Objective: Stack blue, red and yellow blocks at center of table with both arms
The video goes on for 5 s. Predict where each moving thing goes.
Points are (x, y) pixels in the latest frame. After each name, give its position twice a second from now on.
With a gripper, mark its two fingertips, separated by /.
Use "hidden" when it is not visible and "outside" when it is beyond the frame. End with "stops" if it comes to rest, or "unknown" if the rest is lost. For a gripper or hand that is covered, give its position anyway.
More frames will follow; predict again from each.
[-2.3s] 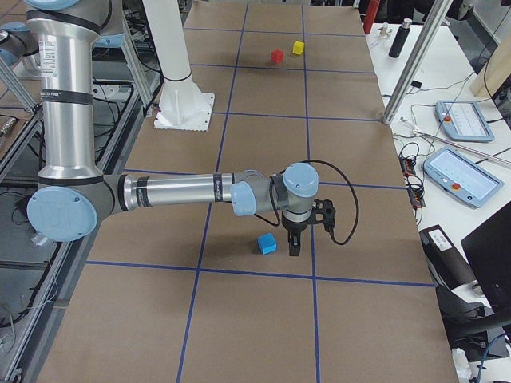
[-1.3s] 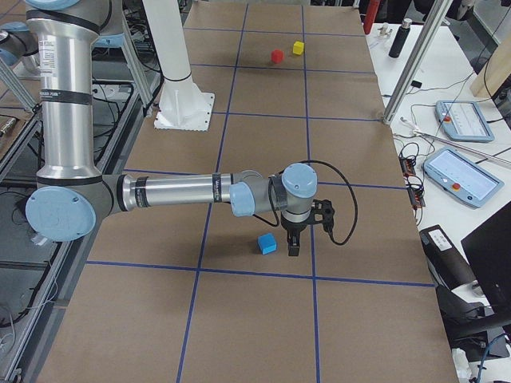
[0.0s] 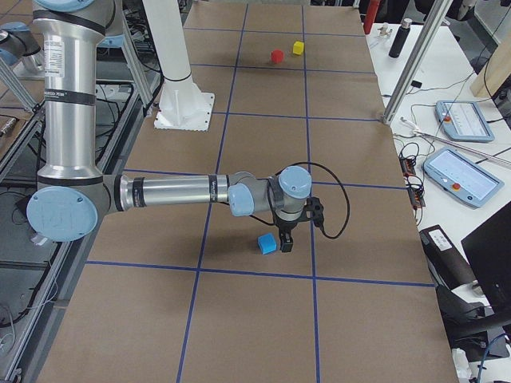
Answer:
blue block: (267, 243) (267, 243) (267, 243) (267, 243) (267, 243) (267, 243) (271, 237) (276, 229) (280, 199) (284, 146) (285, 120)
robot's right gripper: (279, 223)/(282, 247) (272, 221)/(278, 243) (268, 224)/(276, 245) (264, 228)/(273, 247) (262, 230)/(271, 249) (261, 229)/(271, 247) (259, 234)/(269, 250) (265, 232)/(272, 243) (286, 193)/(290, 203) (284, 136)/(284, 145) (284, 108)/(283, 116)

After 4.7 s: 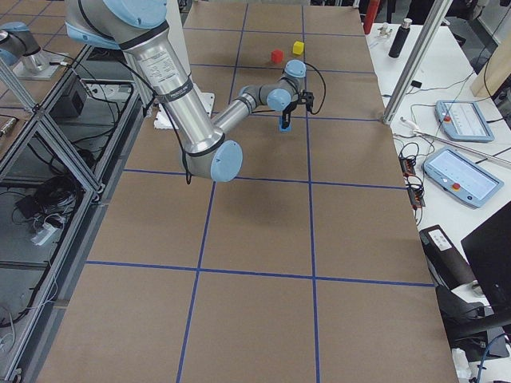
blue block: (285, 124) (285, 117) stops
robot's left gripper: outside outside outside outside outside outside outside outside outside outside (282, 3)/(283, 9)
robot's right gripper: (284, 120)/(284, 128) (284, 107)/(283, 115) (284, 107)/(284, 115) (285, 108)/(284, 115) (285, 108)/(284, 115) (285, 108)/(284, 116) (285, 109)/(285, 116) (285, 108)/(285, 116) (285, 108)/(285, 116) (287, 102)/(287, 114) (289, 103)/(289, 118)

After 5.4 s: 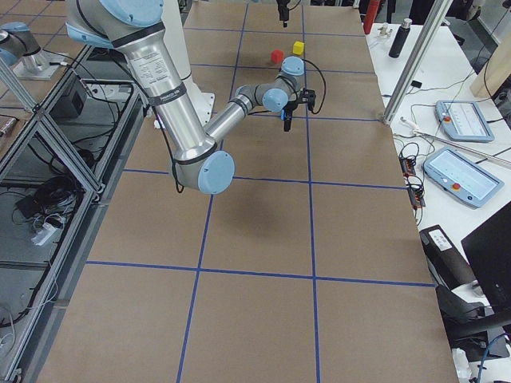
red block: (277, 57) (277, 57) (277, 57) (277, 57) (277, 57) (277, 57) (278, 56) (281, 56) (281, 65) (282, 84) (287, 96)
robot's left gripper: (282, 20)/(286, 26) (278, 39)/(285, 46) (274, 48)/(281, 55) (271, 47)/(279, 54) (272, 48)/(279, 55) (272, 49)/(280, 57) (273, 52)/(278, 57) (275, 51)/(280, 55) (277, 59)/(279, 64) (282, 82)/(281, 89) (286, 92)/(286, 98)
robot's right gripper: (287, 115)/(286, 130) (285, 125)/(284, 141) (285, 127)/(284, 143) (285, 128)/(284, 144) (285, 128)/(284, 144) (285, 129)/(284, 145) (284, 131)/(283, 146) (284, 132)/(283, 148) (283, 149)/(284, 166) (283, 171)/(285, 189) (282, 176)/(284, 195)

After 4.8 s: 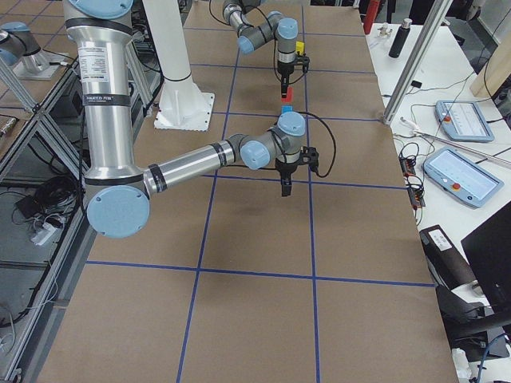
red block: (287, 95) (288, 97) (288, 100) (288, 102) stops
robot's left gripper: (286, 90)/(285, 97) (288, 94)/(287, 101) (288, 96)/(288, 103) (287, 98)/(286, 105) stops

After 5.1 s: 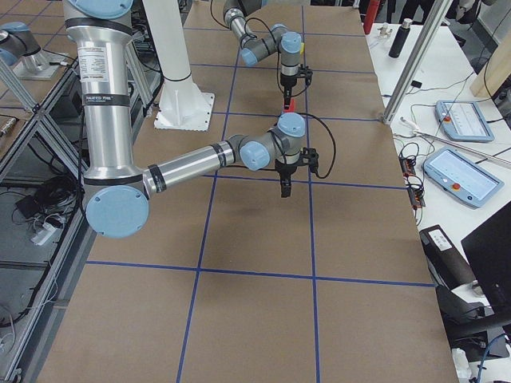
robot's left gripper: (288, 101)/(287, 108) (288, 101)/(287, 107) (287, 100)/(287, 106) (287, 100)/(286, 106) (287, 100)/(286, 106) (287, 100)/(286, 107) (286, 100)/(286, 107) (286, 100)/(286, 107) (286, 96)/(286, 108) (288, 80)/(287, 91) (299, 41)/(295, 51)

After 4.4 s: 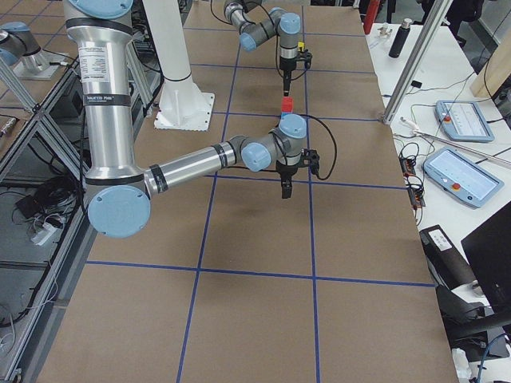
yellow block: (298, 48) (298, 48) (298, 48) (298, 48) (298, 48) (298, 48) (298, 48) (297, 48) (299, 46) (294, 54) (289, 72)
robot's left gripper: (288, 84)/(287, 95) (297, 46)/(293, 55) (311, 25)/(304, 33) (307, 31)/(299, 38) (305, 33)/(300, 41) (304, 40)/(299, 47) (302, 43)/(297, 50) (299, 45)/(296, 50) (301, 42)/(298, 46) (294, 52)/(293, 56) (284, 74)/(283, 79)

